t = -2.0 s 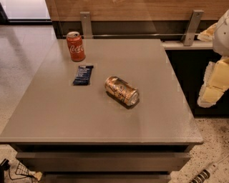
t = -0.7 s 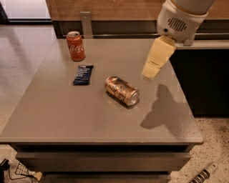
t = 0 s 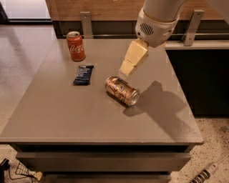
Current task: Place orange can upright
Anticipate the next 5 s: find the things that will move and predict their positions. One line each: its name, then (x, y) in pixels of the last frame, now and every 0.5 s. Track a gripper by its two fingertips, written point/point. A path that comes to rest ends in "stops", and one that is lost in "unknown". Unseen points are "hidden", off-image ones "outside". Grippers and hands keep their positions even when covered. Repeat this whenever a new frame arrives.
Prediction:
orange can: (122, 91) (122, 91) (122, 91) (122, 91) (122, 91) (122, 91) (122, 91) (132, 88) (131, 88) (129, 89) (128, 88)
robot gripper: (122, 76)/(161, 46) (118, 75)/(160, 47) (113, 75)/(155, 48) (104, 85)/(144, 55) (101, 91)/(140, 63) (101, 96)/(138, 70) (105, 97)/(138, 76) (117, 96)/(137, 80) (118, 95)/(135, 81) (117, 95)/(133, 81) (116, 94)/(132, 80)

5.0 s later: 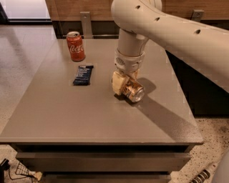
orange can: (128, 88) (133, 77) (138, 70) (141, 65) (140, 64) (135, 68) (129, 74) (128, 79) (129, 82) (130, 85) (131, 85)
robot gripper: (116, 94)/(132, 80) (121, 85)/(136, 70) (125, 77)/(137, 62) (127, 71)/(136, 56) (126, 67)/(133, 53) (122, 71)/(129, 55) (117, 79)/(126, 61) (117, 84)/(125, 66) (118, 87)/(126, 69) (120, 88)/(129, 71) (120, 88)/(129, 71)

